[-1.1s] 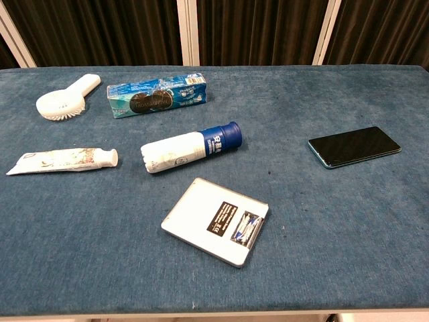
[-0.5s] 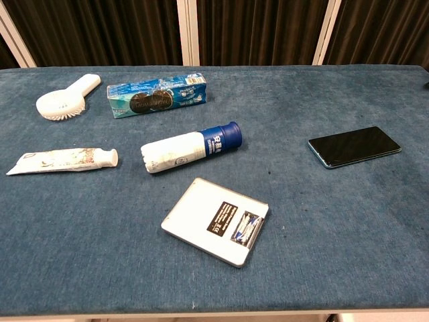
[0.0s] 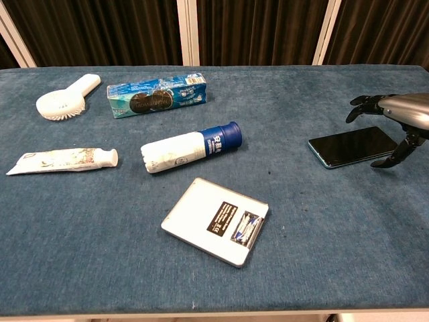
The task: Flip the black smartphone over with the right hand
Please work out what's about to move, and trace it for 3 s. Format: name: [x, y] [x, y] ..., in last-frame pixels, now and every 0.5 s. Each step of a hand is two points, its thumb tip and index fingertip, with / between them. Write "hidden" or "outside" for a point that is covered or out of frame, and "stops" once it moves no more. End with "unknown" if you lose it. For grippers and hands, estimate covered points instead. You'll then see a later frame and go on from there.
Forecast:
black and teal smartphone: [355, 147] [355, 147] [352, 146] [350, 141] [346, 131] [328, 121] [322, 123]
right robot hand: [372, 165]/[347, 121] [365, 163]/[343, 130] [360, 160]/[340, 132] [358, 150]/[338, 132] [356, 128]/[338, 120] [344, 107]/[324, 91] [362, 86]/[339, 54]

